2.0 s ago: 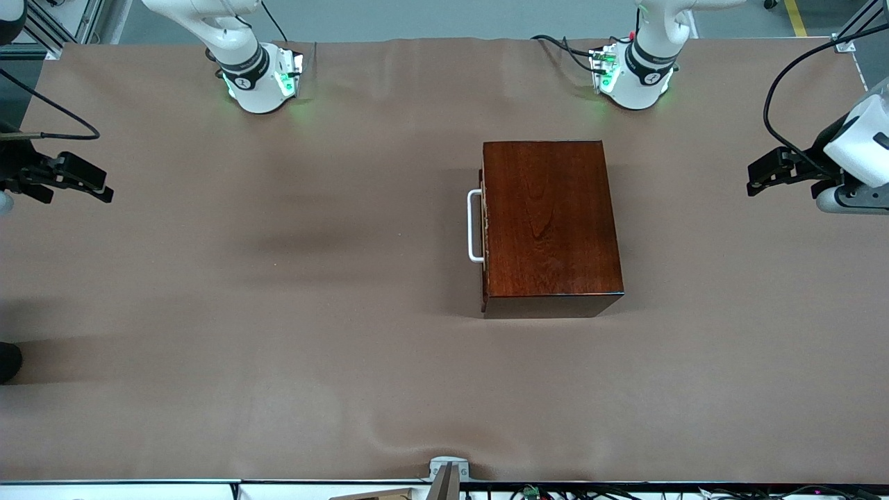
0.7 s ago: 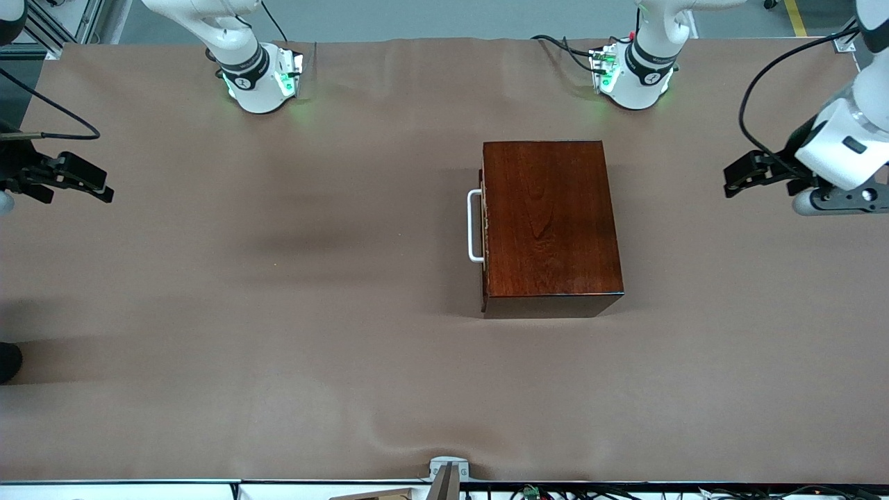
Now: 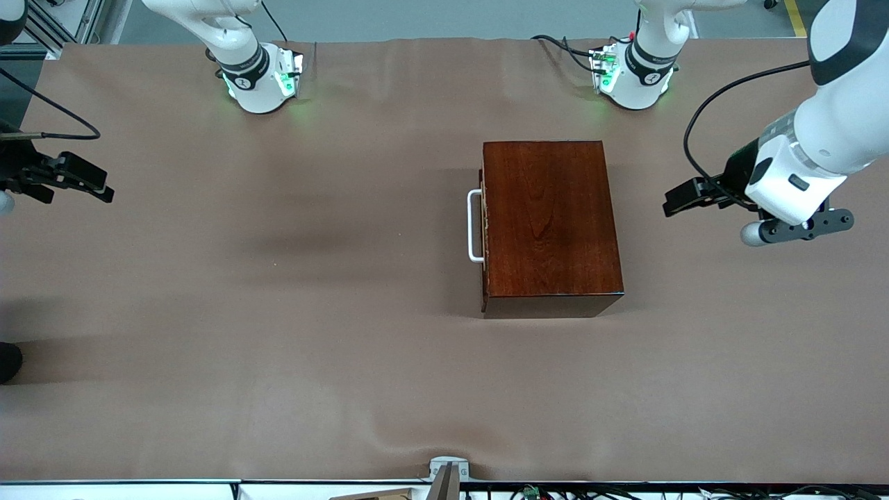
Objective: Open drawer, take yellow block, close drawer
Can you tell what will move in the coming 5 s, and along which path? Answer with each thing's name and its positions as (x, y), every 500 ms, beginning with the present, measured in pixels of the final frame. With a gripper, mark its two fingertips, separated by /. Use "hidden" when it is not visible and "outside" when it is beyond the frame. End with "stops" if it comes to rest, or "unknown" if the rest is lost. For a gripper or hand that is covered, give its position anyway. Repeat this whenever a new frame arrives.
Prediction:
robot's left gripper: (666, 212)/(715, 204) (593, 225)/(642, 213) (528, 248)/(576, 235) (446, 235)/(492, 225) (419, 216)/(461, 210) (424, 220)/(464, 214) (435, 224)/(474, 219) (439, 228)/(477, 222) stops

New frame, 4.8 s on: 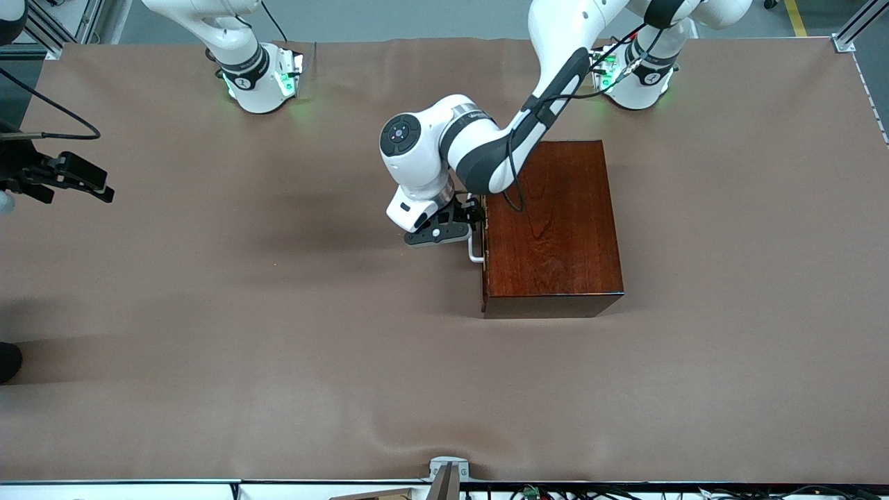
wooden drawer with white handle: (539, 228) (538, 228) (530, 228) (512, 228) (506, 228) (496, 228) (486, 228) stops
yellow block: hidden hidden hidden (490, 251) (487, 251) (476, 251) (465, 252) stops
robot's left gripper: (434, 233)/(472, 226) (431, 233)/(469, 226) (423, 234)/(461, 226) (405, 234)/(444, 227) (398, 237)/(436, 229) (391, 236)/(429, 229) (381, 232)/(420, 226) (368, 229)/(407, 225) (364, 231)/(406, 227) (417, 249)/(462, 236) (506, 258)/(552, 239)
robot's right gripper: (54, 198)/(109, 197) (54, 198)/(109, 197) (54, 198)/(109, 197) (54, 198)/(109, 197) (54, 198)/(109, 197) (54, 198)/(109, 197) (54, 198)/(109, 197) (54, 198)/(109, 197) (54, 198)/(109, 197) (52, 198)/(108, 198) (97, 200)/(152, 199)

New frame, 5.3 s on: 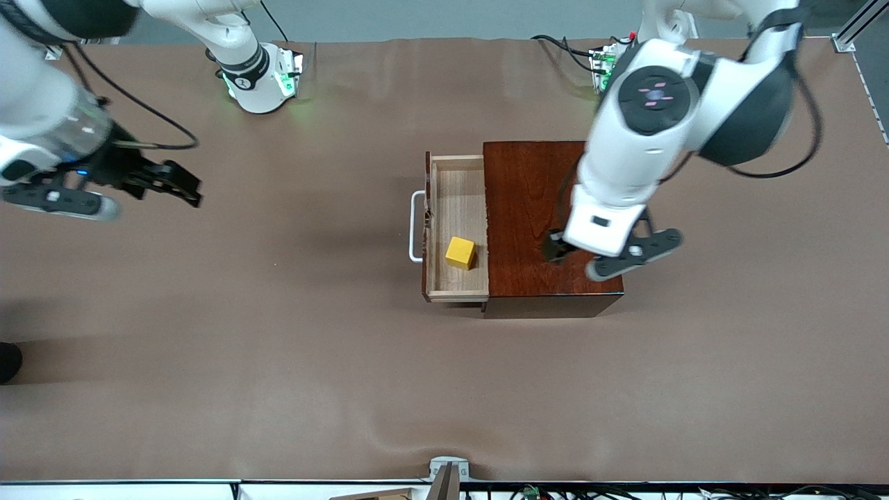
robot's left gripper: (559, 260)/(606, 241) (648, 249)/(698, 234) (723, 228)/(777, 222) (724, 198)/(781, 202) (723, 184)/(780, 192) stops
robot's right gripper: (148, 195)/(200, 203) (255, 192)/(292, 220) (346, 187)/(363, 228) (425, 201)/(425, 243) (450, 211)/(444, 250) (463, 215)/(454, 252) (468, 220)/(459, 257) (470, 222)/(460, 259) (469, 225)/(459, 262) (466, 228)/(457, 265) (463, 230)/(457, 266)

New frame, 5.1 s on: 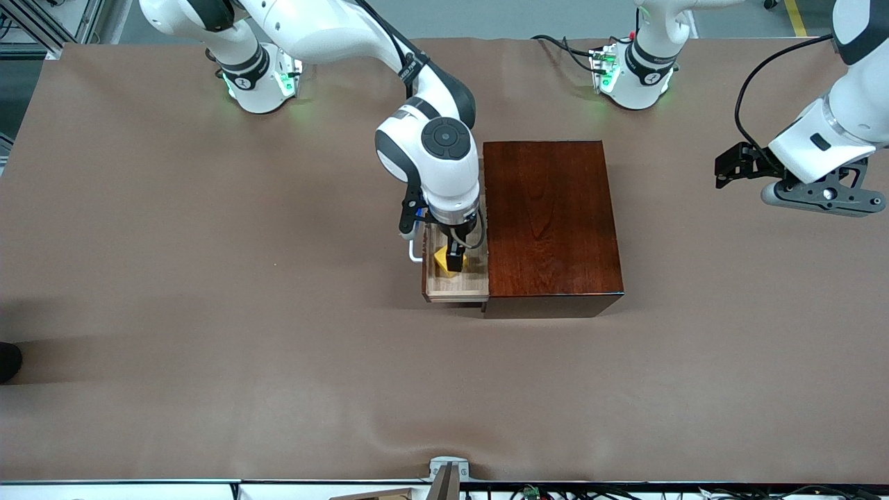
yellow block: (450, 258) (450, 258) (450, 258) (450, 258) (448, 257) (445, 243) (441, 221) (352, 221) (229, 226) (163, 239) (143, 263)
robot's left gripper: (720, 184)/(777, 193) (720, 184)/(777, 193) (720, 184)/(777, 193) (720, 184)/(777, 193) (720, 184)/(777, 193) (720, 184)/(777, 193) (720, 184)/(777, 193) (704, 188)/(760, 191) (654, 193)/(707, 187) (587, 187)/(636, 171) (509, 180)/(551, 156)
robot's right gripper: (462, 230)/(457, 267) (456, 233)/(456, 270) (451, 234)/(458, 270) (448, 236)/(456, 271) (449, 239)/(456, 270) (450, 244)/(455, 265) (449, 211)/(452, 235) (361, 206)/(363, 233) (224, 211)/(239, 235) (125, 222)/(148, 234) (124, 255)/(148, 260)

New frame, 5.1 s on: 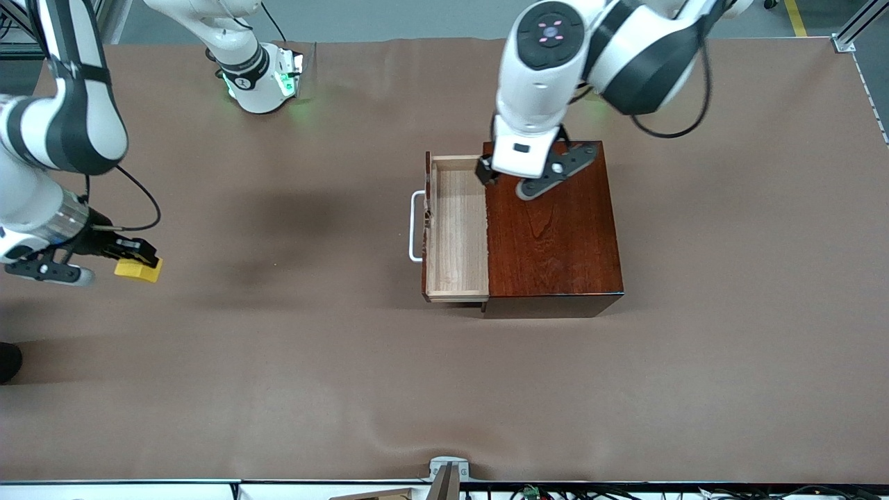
wooden drawer with white handle: (481, 228) (481, 228) (481, 228) (481, 228) (481, 228) (492, 228) (511, 228) (531, 228) (539, 228) stops
yellow block: (138, 269) (167, 284) (192, 297) (195, 296) stops
robot's left gripper: (493, 179)/(534, 154) (433, 177)/(467, 148) (410, 196)/(432, 162) (406, 227)/(413, 191) (412, 235)/(415, 199) (418, 234)/(421, 198) (437, 237)/(437, 200) (469, 239)/(466, 201) (481, 238)/(479, 199) (465, 239)/(467, 199) (520, 265)/(525, 220)
robot's right gripper: (129, 260)/(153, 263) (161, 286)/(183, 288) (182, 291)/(203, 293) (181, 290)/(209, 293) (167, 291)/(203, 294) (131, 281)/(174, 282) (82, 227)/(134, 227) (50, 177)/(105, 180) (49, 173)/(103, 179) stops

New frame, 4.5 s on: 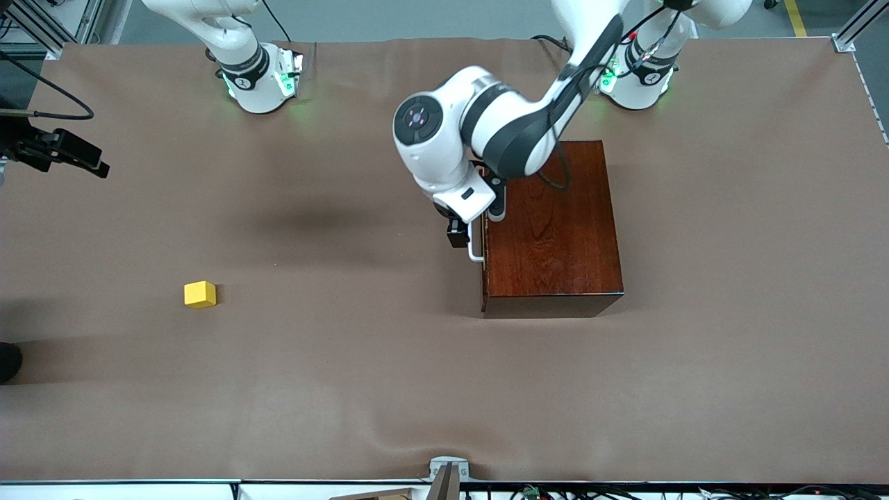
robot's left gripper: (465, 239)/(467, 199) (518, 264)/(523, 219) (640, 282)/(644, 232) (719, 254)/(735, 209) (735, 222)/(770, 191) (739, 200)/(786, 184) (753, 187)/(808, 181) (771, 179)/(832, 180) (771, 178)/(832, 179) (767, 171)/(828, 171) (756, 169)/(817, 170)

